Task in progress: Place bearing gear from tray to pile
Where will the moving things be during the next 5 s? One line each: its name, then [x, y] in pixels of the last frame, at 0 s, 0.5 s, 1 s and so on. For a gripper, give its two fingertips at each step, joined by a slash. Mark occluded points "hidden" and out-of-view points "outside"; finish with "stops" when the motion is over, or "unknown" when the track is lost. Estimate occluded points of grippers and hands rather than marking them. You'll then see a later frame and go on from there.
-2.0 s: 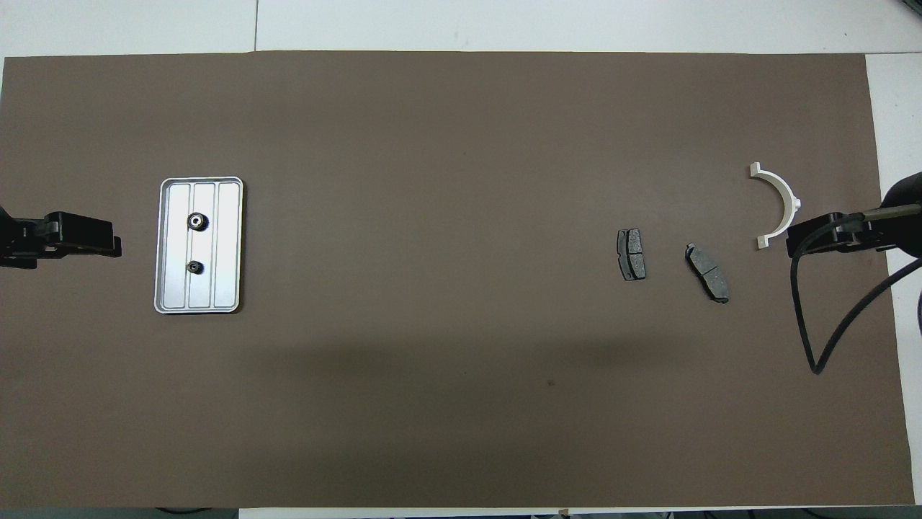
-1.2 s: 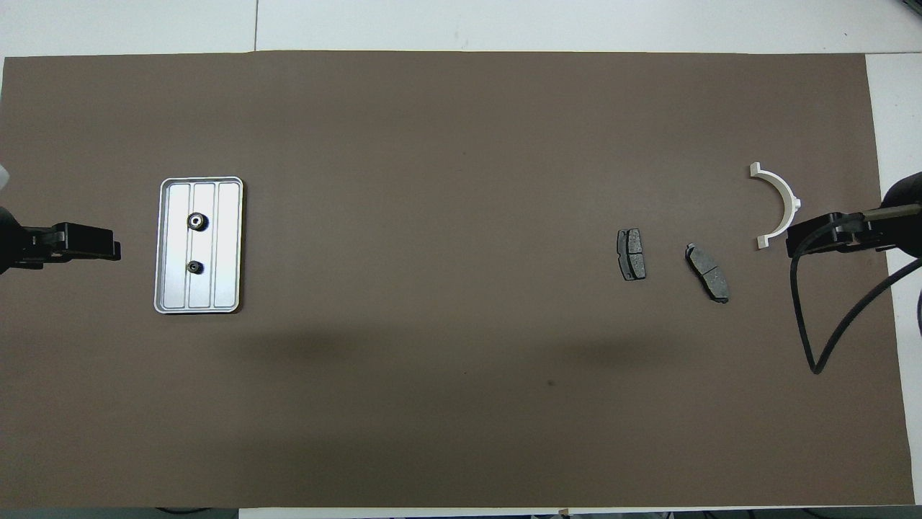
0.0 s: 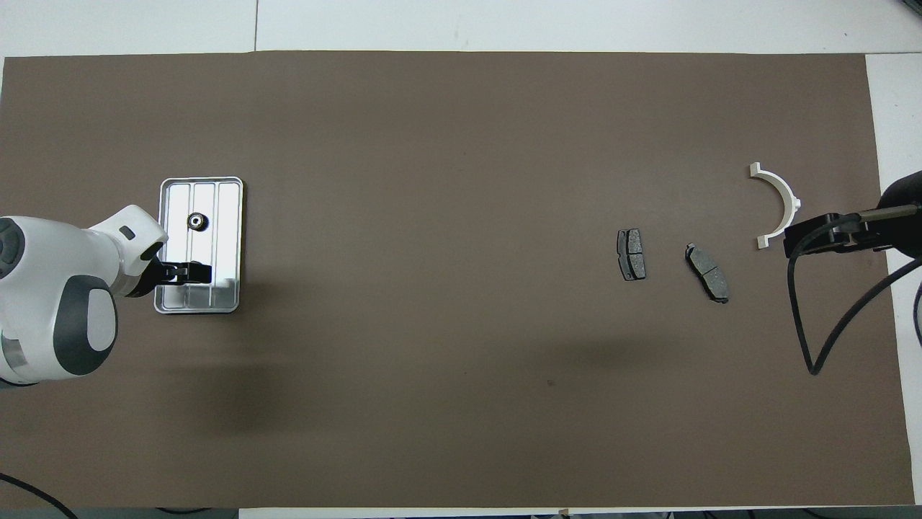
small black bearing gear: [194, 267] hidden [194, 267] [194, 258] hidden hidden hidden hidden [422, 277] [422, 277] hidden
robot's left gripper: [203, 275]/[152, 277] [220, 269]/[171, 270] [214, 268]/[180, 268] [202, 264]/[189, 264] [295, 230]/[281, 235] [420, 266]/[408, 272] [429, 272]/[418, 278] [431, 254]/[392, 275] [229, 215]/[166, 229] [191, 190]/[136, 195] [206, 201]/[154, 203]
robot's right gripper: [873, 241]/[791, 247] [875, 241]/[793, 247] [875, 241]/[793, 247] [875, 241]/[793, 247] [874, 241]/[792, 247] [874, 241]/[792, 247] [874, 241]/[792, 248] [818, 248]/[740, 248] [647, 264]/[585, 243] [491, 282]/[443, 254] [440, 278]/[399, 248]

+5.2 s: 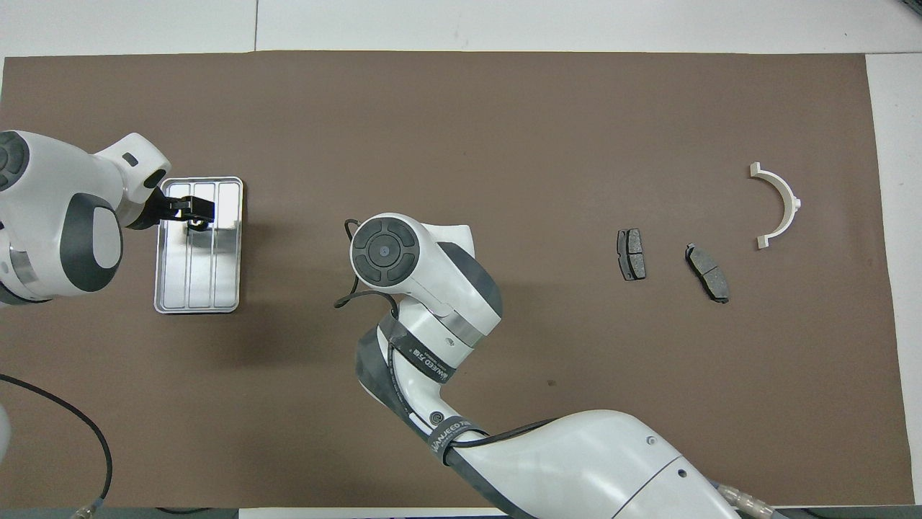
larger black bearing gear with silver centre: [197, 221] [197, 221] [197, 221] [198, 221] [200, 215] [200, 187] hidden hidden hidden hidden [435, 259]
robot's left gripper: [206, 214]/[156, 216] [213, 225]/[163, 227] [215, 223]/[166, 225] [208, 222]/[183, 223] [198, 216]/[179, 217] [249, 186]/[229, 191] [442, 249]/[423, 256] [448, 251]/[431, 259] [446, 255]/[428, 263] [436, 223]/[390, 242] [227, 123]/[161, 144]
robot's right gripper: [443, 275]/[403, 244] [448, 284]/[409, 256] [438, 286]/[412, 268] [431, 279]/[421, 272] [466, 253]/[454, 247] [638, 187]/[622, 187] [687, 179]/[674, 181] [692, 176]/[680, 179] [692, 176]/[677, 179] [714, 166]/[665, 178] [641, 196]/[583, 191]

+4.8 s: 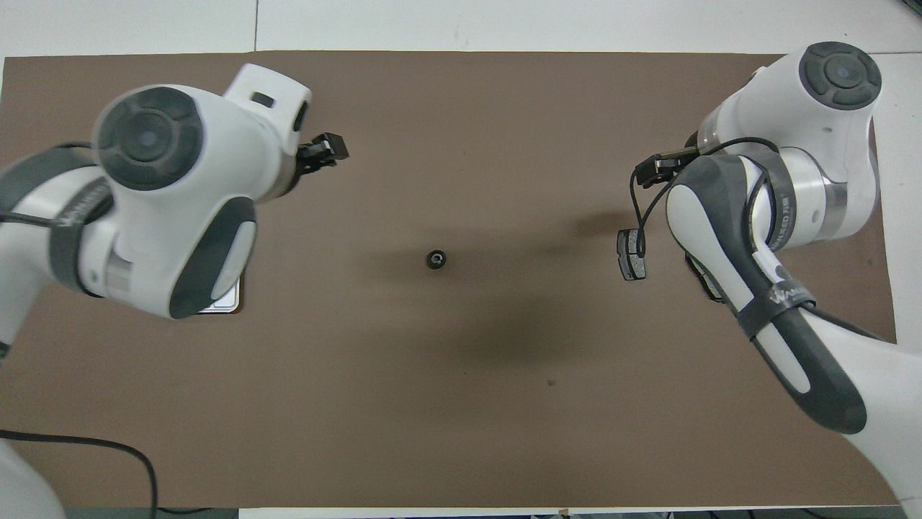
robot's left gripper: [332, 159]/[273, 184] [66, 112]/outside [21, 218]/outside [69, 245]/outside [82, 245]/[2, 255] [83, 254]/[3, 262] stops
robot's right gripper: [703, 174]/[648, 181] [541, 244]/[487, 222] [473, 279]/[428, 250] [461, 273]/[421, 245] [460, 271]/[420, 243] [449, 262]/[430, 249] [477, 242]/[460, 232] [619, 168]/[597, 166] [647, 165]/[628, 166] [645, 166]/[626, 168] [668, 159]/[623, 161]

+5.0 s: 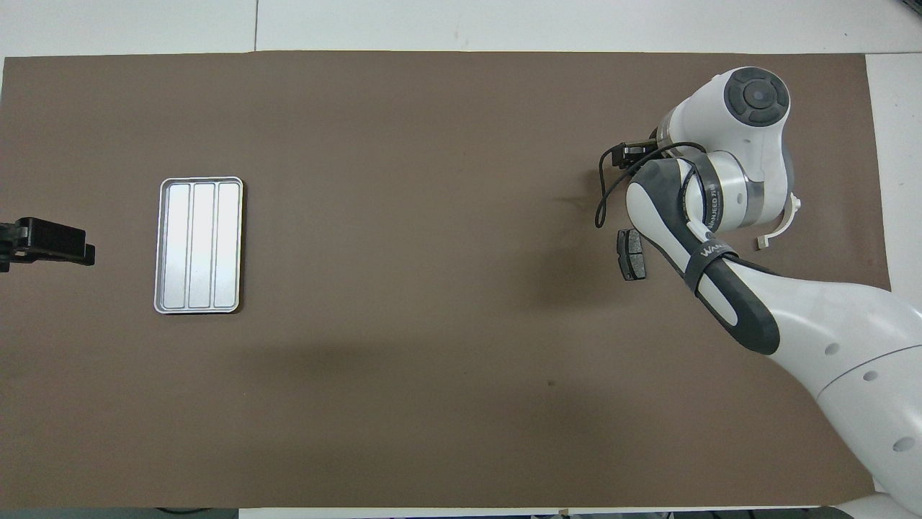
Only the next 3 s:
robot's right gripper: [668, 159]/[623, 161] [700, 147]/[647, 148] [772, 168]/[705, 168] [886, 275]/[795, 271] [885, 290]/[795, 286] [879, 271]/[790, 267] [877, 265]/[788, 261]

